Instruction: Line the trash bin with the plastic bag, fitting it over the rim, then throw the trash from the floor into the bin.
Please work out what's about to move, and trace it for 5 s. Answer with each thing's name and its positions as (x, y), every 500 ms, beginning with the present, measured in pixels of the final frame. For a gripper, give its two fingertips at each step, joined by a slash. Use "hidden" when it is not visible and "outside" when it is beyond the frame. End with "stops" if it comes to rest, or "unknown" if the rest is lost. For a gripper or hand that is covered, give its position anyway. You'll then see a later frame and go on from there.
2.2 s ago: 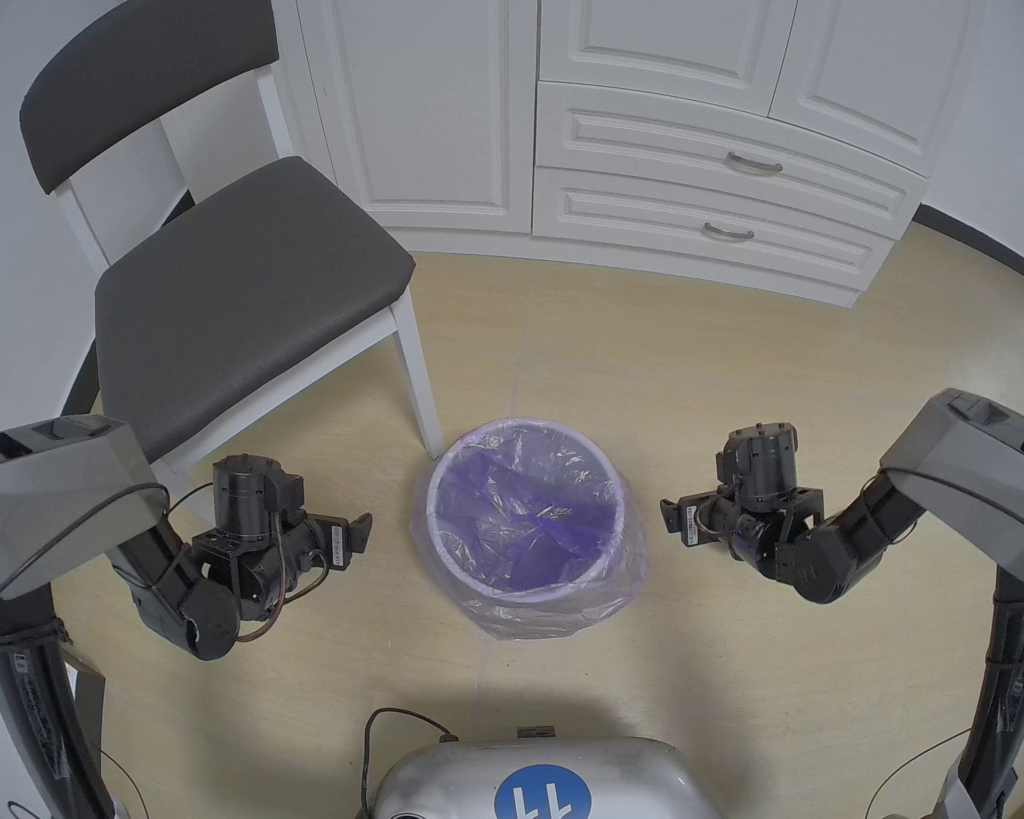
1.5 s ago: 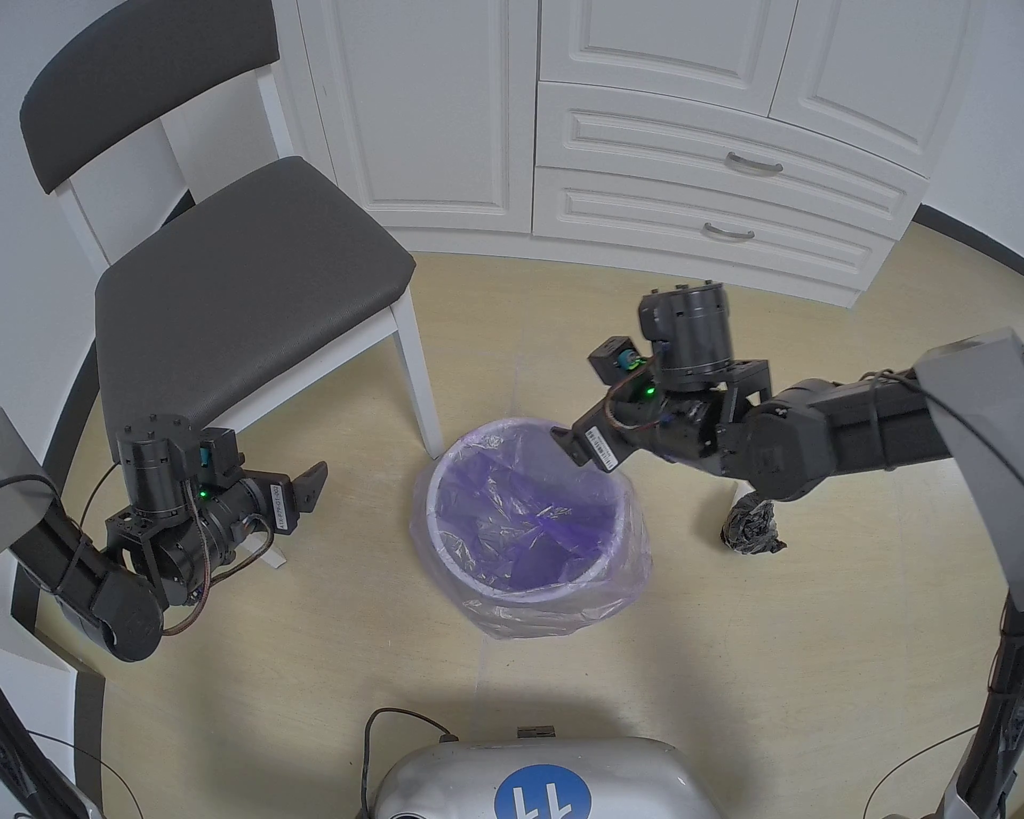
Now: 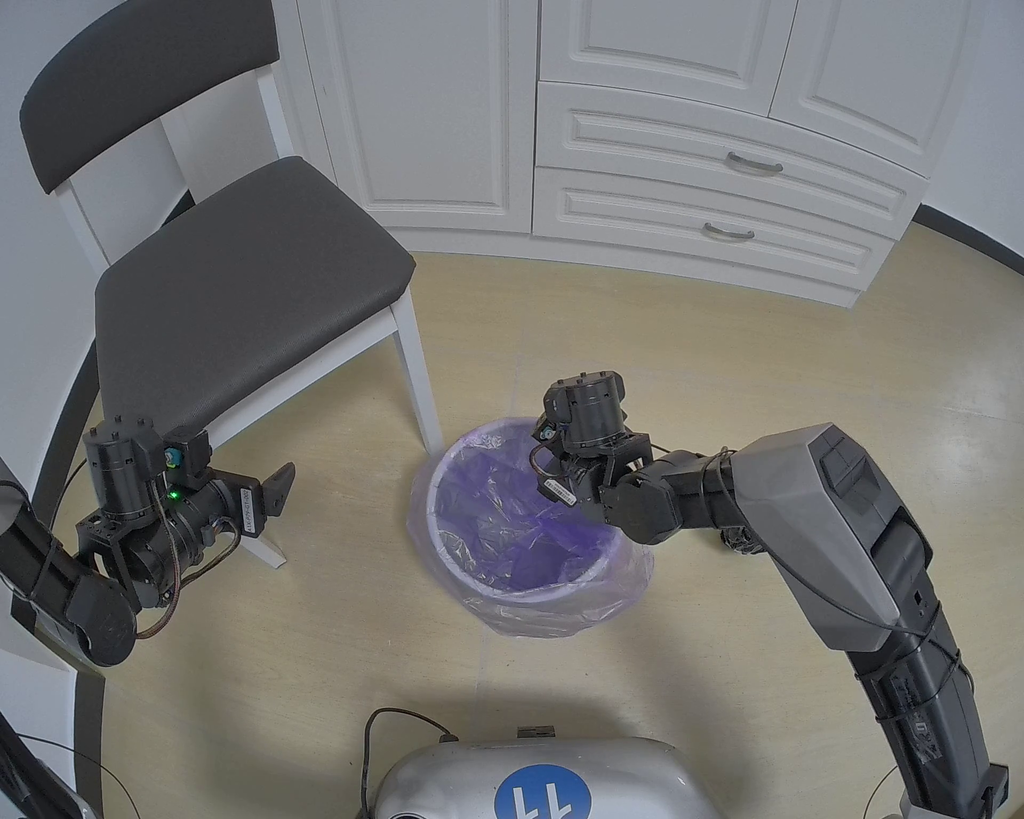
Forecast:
robot's left gripper: (209, 453)/(287, 468) (214, 462)/(292, 480) (217, 467)/(294, 485) (218, 465)/(295, 483) (223, 472)/(300, 490) (227, 474)/(303, 494) (226, 472)/(302, 491) (229, 475)/(304, 496) (229, 470)/(304, 491) (235, 475)/(310, 497) (247, 485)/(322, 508)
robot's right gripper: (551, 469)/(599, 412) (558, 450)/(609, 395) (562, 427)/(615, 371) (572, 401)/(630, 351) (582, 402)/(640, 358) (595, 414)/(652, 373) (599, 415)/(659, 371) (632, 404)/(701, 420) (624, 413)/(682, 449) (609, 469)/(666, 499) (607, 500)/(664, 527)

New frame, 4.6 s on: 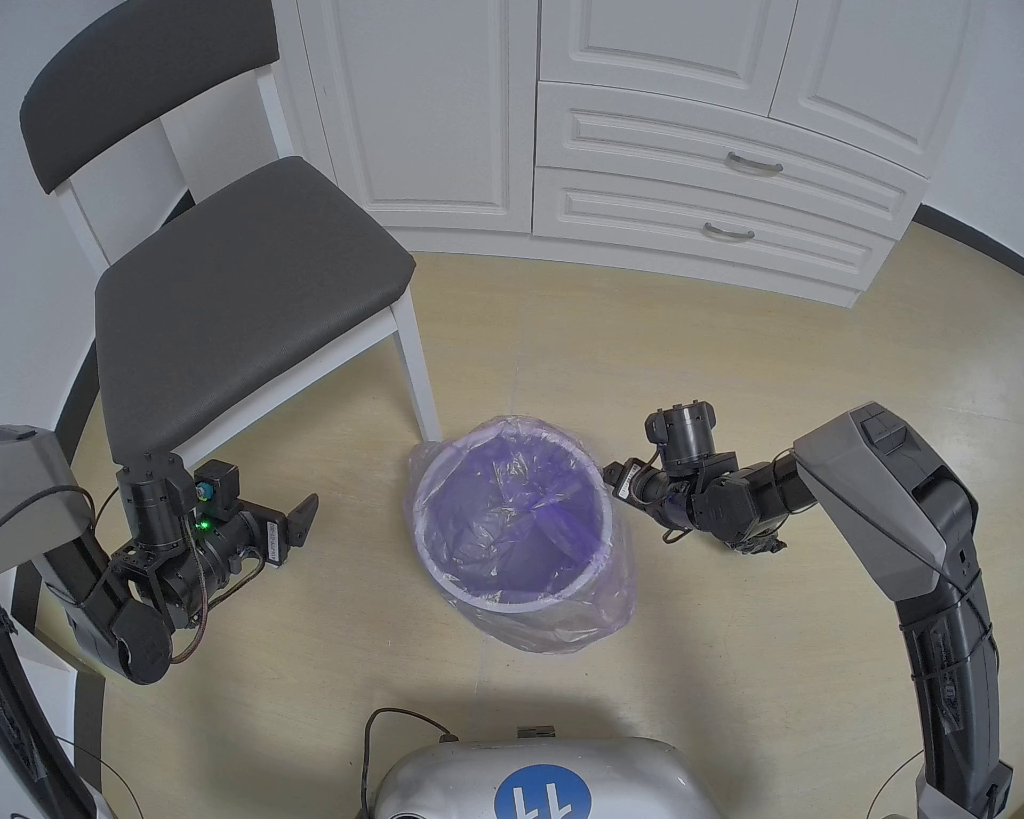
robot's left gripper: (236, 477)/(312, 499) (252, 488)/(327, 511) (278, 507)/(352, 531) (284, 516)/(359, 538) (273, 502)/(348, 523) (265, 494)/(341, 513) (263, 489)/(338, 508) (263, 490)/(339, 509) (263, 493)/(339, 512) (261, 488)/(337, 507) (257, 484)/(332, 502)
robot's right gripper: (607, 478)/(664, 507) (608, 504)/(664, 531) (616, 501)/(676, 524) (583, 479)/(657, 487) (556, 519)/(560, 518) (543, 506)/(546, 505) (546, 542)/(549, 540) (537, 549)/(540, 547) (549, 507)/(553, 506) (576, 497)/(616, 498) (646, 479)/(715, 487)

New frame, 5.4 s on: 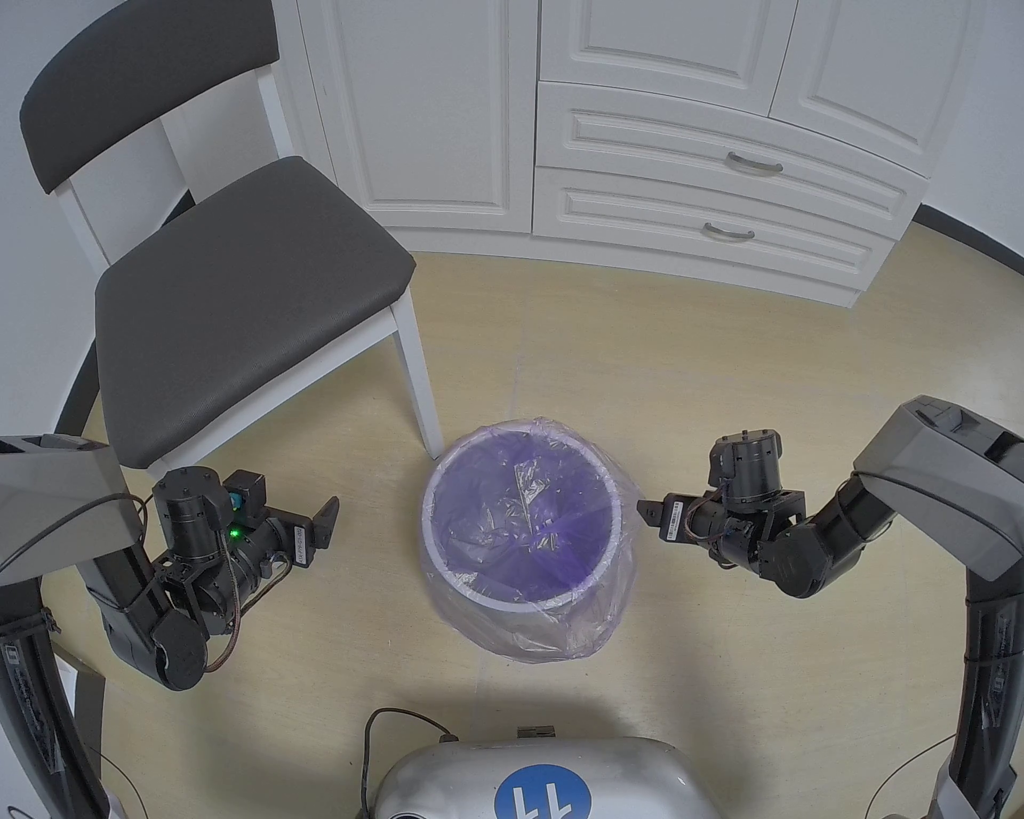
crumpled black wrapper with white label: hidden (752, 518) (752, 518) (752, 518) (752, 518) (752, 518) (752, 518) (752, 518) (748, 517) (752, 521) (768, 496)
robot's left gripper: (256, 483)/(332, 501) (257, 484)/(333, 502) (258, 484)/(333, 502) (256, 485)/(332, 504) (254, 481)/(332, 501) (256, 481)/(334, 501) (260, 483)/(338, 504) (260, 486)/(338, 507) (258, 485)/(336, 506) (254, 479)/(332, 500) (242, 466)/(322, 487)
robot's right gripper: (645, 506)/(710, 512) (626, 536)/(688, 544) (624, 537)/(685, 547) (699, 481)/(764, 480) (761, 437)/(824, 440) (742, 478)/(795, 490) (727, 501)/(773, 522) (723, 509)/(768, 529) (734, 517)/(758, 528) (747, 532)/(753, 534) (776, 500)/(782, 500)

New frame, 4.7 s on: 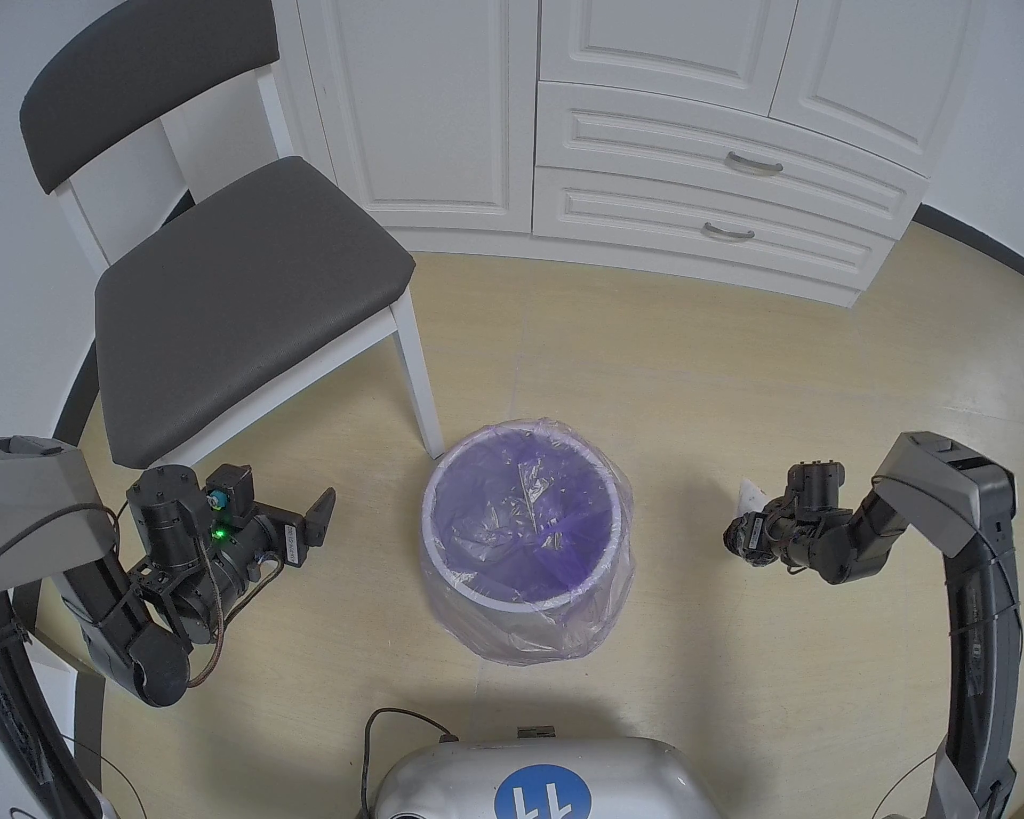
crumpled black wrapper with white label: (757, 523) (776, 478) (753, 459) (689, 451) (638, 477) (594, 481) (550, 484) (537, 494) (532, 505) (526, 517) (524, 525)
robot's left gripper: (249, 473)/(328, 493) (237, 460)/(319, 480) (214, 452)/(298, 474) (178, 448)/(262, 472) (137, 417)/(220, 432) (129, 409)/(212, 424) (105, 389)/(184, 403) (87, 377)/(165, 391) (84, 376)/(163, 391) (88, 380)/(166, 395) (93, 385)/(172, 400)
robot's right gripper: (757, 529)/(762, 530) (780, 490)/(787, 489) (752, 474)/(760, 471) (675, 471)/(685, 467) (628, 491)/(638, 484) (595, 448)/(600, 438) (570, 488)/(569, 478) (545, 519)/(543, 509) (535, 509)/(533, 500) (540, 527)/(539, 519) (536, 533)/(535, 525)

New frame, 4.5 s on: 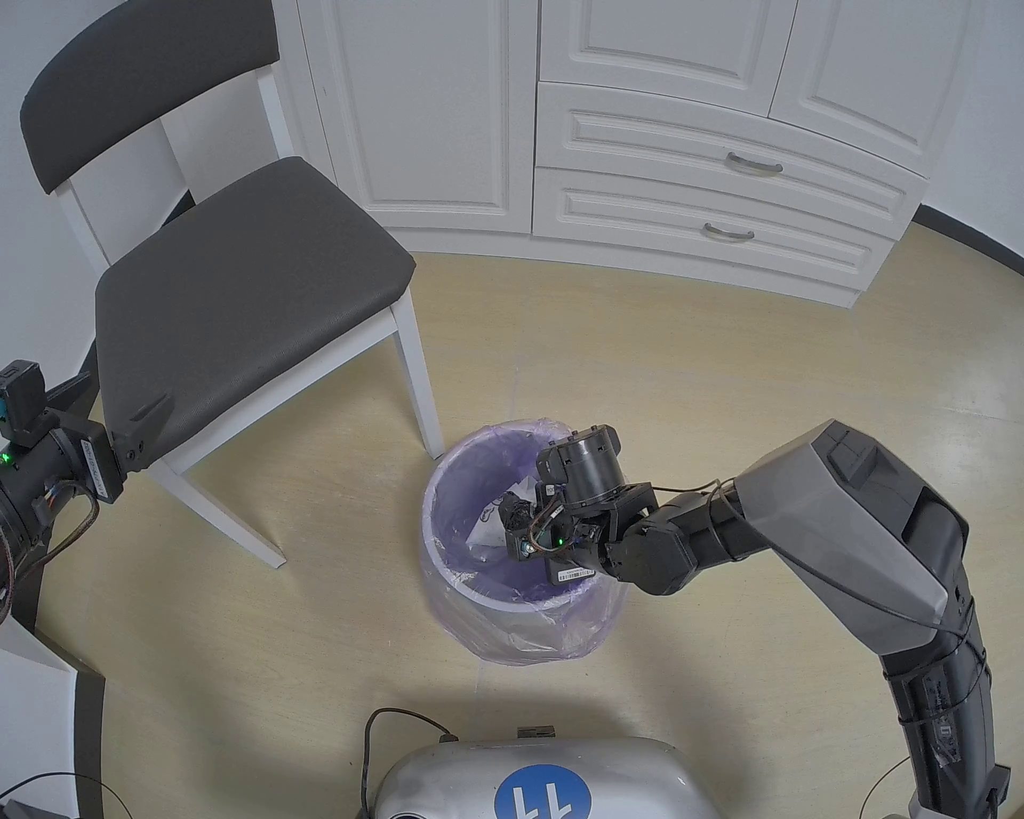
crumpled black wrapper with white label: (526, 517) (524, 525) (521, 533) (518, 541) (520, 536) (521, 531) (536, 552) (530, 509) (536, 531) stops
robot's right gripper: (540, 527)/(539, 519) (536, 533)/(535, 525) (527, 528)/(526, 519) (531, 551)/(529, 543) (530, 547)/(529, 538) (526, 508)/(526, 500) (548, 559)/(546, 551) (536, 512)/(535, 504) (544, 533)/(543, 525) stops

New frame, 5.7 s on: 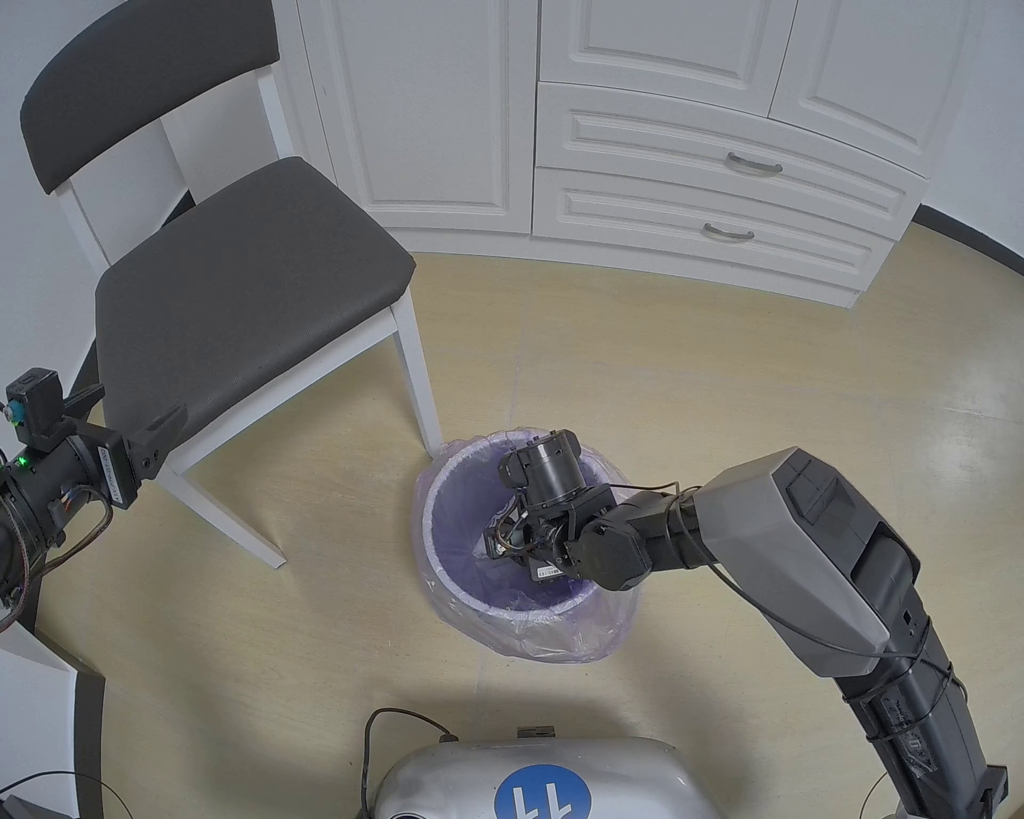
robot's left gripper: (100, 391)/(179, 407) (99, 390)/(177, 406) (97, 389)/(176, 405) (95, 388)/(174, 403) (94, 387)/(172, 402) (95, 388)/(174, 403) (92, 385)/(170, 400) (94, 386)/(172, 400) (97, 391)/(176, 406) (140, 418)/(221, 439) (290, 472)/(368, 493)
robot's right gripper: (535, 558)/(522, 484) (522, 525)/(510, 445) (515, 501)/(504, 416) (524, 524)/(514, 440) (524, 534)/(516, 456) (544, 525)/(535, 441) (526, 491)/(523, 407) (530, 517)/(526, 441) (527, 468)/(528, 382) (590, 459)/(649, 384) (670, 443)/(760, 430)

